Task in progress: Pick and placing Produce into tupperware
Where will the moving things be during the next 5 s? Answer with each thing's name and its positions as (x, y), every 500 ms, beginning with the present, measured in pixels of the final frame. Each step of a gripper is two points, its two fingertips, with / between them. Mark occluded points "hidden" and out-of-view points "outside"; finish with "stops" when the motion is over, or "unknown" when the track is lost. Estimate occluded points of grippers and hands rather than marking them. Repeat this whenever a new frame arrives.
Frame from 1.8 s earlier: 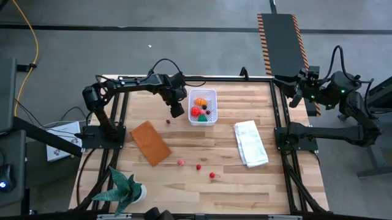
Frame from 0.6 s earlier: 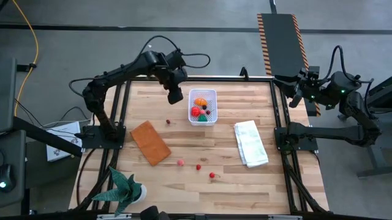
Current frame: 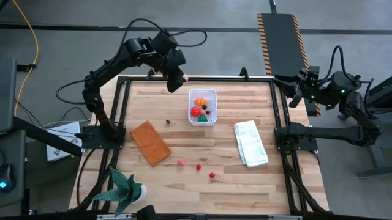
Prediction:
small pink peach: (184, 78) (184, 68) (177, 72) (173, 79) (179, 69) (188, 75) (193, 84) hidden hidden hidden hidden
robot's left gripper: (183, 76)/(185, 80) (183, 67)/(185, 71) (176, 71)/(178, 76) (172, 77)/(174, 82) (178, 65)/(180, 70) (186, 71)/(188, 76) (192, 85)/(193, 89) (196, 89)/(197, 93) (200, 95)/(201, 99) (202, 100)/(204, 104) (203, 105)/(205, 108)

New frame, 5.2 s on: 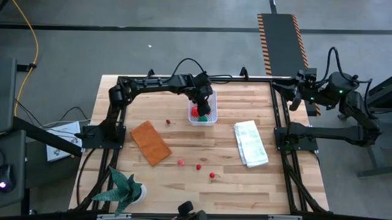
robot's left gripper: (206, 103)/(207, 107) (205, 101)/(208, 107) (207, 99)/(209, 103) (207, 95)/(207, 95) (202, 93)/(202, 93) (192, 91)/(192, 91) (168, 86)/(168, 87) (148, 93)/(148, 93) (145, 110)/(145, 111) (146, 116)/(146, 116) (147, 118)/(147, 118)
robot's right gripper: (270, 85)/(271, 80) (270, 85)/(271, 80) (270, 85)/(271, 80) (270, 85)/(271, 81) (270, 85)/(271, 81) (270, 85)/(271, 81) (270, 85)/(271, 81) (263, 86)/(264, 82) (257, 88)/(258, 85) (236, 105)/(237, 102) (227, 120)/(228, 117)

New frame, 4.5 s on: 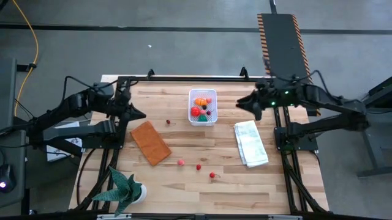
robot's right gripper: (236, 105)/(237, 102) (227, 120)/(228, 117) (222, 135)/(223, 131) (215, 154)/(217, 150) (211, 159)/(214, 155) (219, 167)/(222, 163) (221, 175)/(224, 170) (216, 177)/(218, 171) (216, 177)/(219, 171) (215, 178)/(218, 173) (209, 176)/(213, 171)

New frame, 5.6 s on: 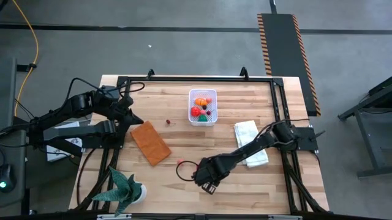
robot's right gripper: (215, 180)/(218, 175) (209, 177)/(213, 173) (207, 176)/(213, 174) (209, 180)/(215, 181) (209, 177)/(215, 179) (210, 173)/(216, 175) (209, 174)/(214, 176) (210, 173)/(215, 175) (209, 171)/(214, 173) (208, 173)/(213, 174) (208, 174)/(214, 176)

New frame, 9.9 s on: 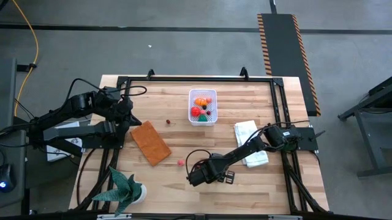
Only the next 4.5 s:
red cherry with stem: hidden hidden hidden hidden hidden hidden hidden hidden (230, 125) (226, 112)
robot's left gripper: (141, 124)/(141, 124) (141, 124)/(141, 124) (141, 124)/(141, 124) (141, 124)/(141, 124) (141, 124)/(141, 124) (142, 124)/(142, 124) (142, 123)/(142, 123) (142, 123)/(142, 123) (142, 123)/(142, 123) (146, 117)/(146, 117)
robot's right gripper: (211, 175)/(217, 177) (212, 175)/(216, 176) (212, 175)/(216, 176) (210, 172)/(214, 173) (207, 165)/(211, 166) (208, 163)/(212, 163) (211, 150)/(215, 149) (223, 134)/(226, 131) (230, 127)/(232, 124) (227, 114)/(229, 109)

